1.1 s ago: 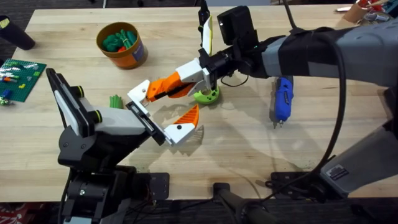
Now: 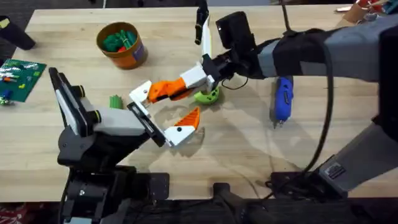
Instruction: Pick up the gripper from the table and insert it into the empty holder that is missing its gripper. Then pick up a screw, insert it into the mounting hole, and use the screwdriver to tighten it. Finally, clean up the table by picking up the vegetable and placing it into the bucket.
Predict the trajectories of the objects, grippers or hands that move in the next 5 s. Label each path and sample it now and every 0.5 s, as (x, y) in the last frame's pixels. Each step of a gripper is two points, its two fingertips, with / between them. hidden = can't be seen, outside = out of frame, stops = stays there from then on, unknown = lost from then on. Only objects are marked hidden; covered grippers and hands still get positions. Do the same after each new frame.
orange gripper finger: (163, 90) (167, 97) (164, 95) (161, 93) (158, 91) (154, 90) (160, 93) (165, 97) (171, 101) (176, 105) (175, 103)
left gripper: (178, 79)/(200, 106) (185, 86)/(203, 116) (181, 84)/(201, 112) (177, 81)/(199, 109) (173, 78)/(197, 105) (169, 77)/(193, 103) (175, 80)/(198, 108) (182, 88)/(202, 118) (189, 95)/(206, 128) (195, 102)/(210, 138) (194, 100)/(210, 136)
right gripper: (153, 94)/(165, 98) (164, 100)/(170, 106) (157, 99)/(164, 104) (150, 98)/(159, 102) (144, 97)/(154, 99) (141, 96)/(151, 99) (144, 99)/(154, 103) (160, 96)/(170, 103) (175, 94)/(186, 104) (191, 91)/(202, 105) (191, 89)/(199, 101)

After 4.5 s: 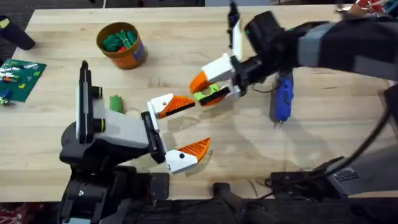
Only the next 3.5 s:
orange gripper finger: (176, 105) (175, 103) (174, 102) (173, 101) (173, 100) (172, 99) (171, 98) (169, 97)
left gripper: (195, 102)/(210, 138) (194, 100)/(210, 136) (193, 98)/(209, 135) (193, 97)/(209, 133) (192, 96)/(208, 132) (191, 95)/(208, 131) (189, 93)/(207, 129) (188, 91)/(207, 127)
right gripper: (191, 91)/(202, 105) (191, 89)/(199, 101) (191, 87)/(196, 97) (187, 89)/(191, 97) (178, 95)/(183, 101) (173, 97)/(178, 103) (171, 95)/(177, 102) (169, 93)/(175, 100)

